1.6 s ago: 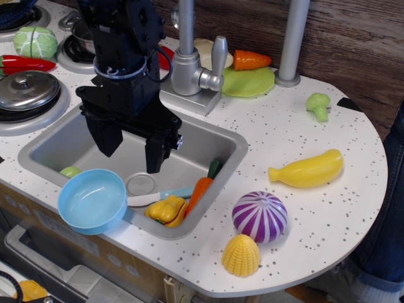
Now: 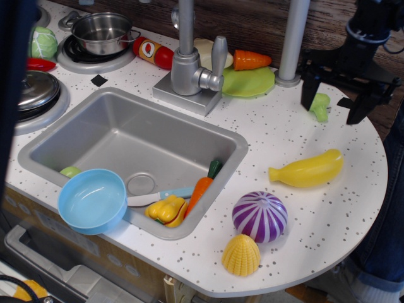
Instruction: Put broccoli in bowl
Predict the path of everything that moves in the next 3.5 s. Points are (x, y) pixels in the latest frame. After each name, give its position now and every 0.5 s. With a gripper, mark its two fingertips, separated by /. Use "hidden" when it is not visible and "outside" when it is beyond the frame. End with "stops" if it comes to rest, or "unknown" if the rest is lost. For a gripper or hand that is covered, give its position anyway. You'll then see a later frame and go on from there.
green toy broccoli: (319, 106) (319, 106) (319, 106) (318, 106) (316, 105) (299, 107) (205, 101) (111, 115)
black robot gripper: (307, 110)/(350, 124) (307, 101)/(347, 116) (306, 93)/(344, 108) (304, 98)/(337, 110) (300, 111)/(328, 119) (280, 111)/(310, 123) (186, 106)/(217, 121) (95, 122)/(127, 138)

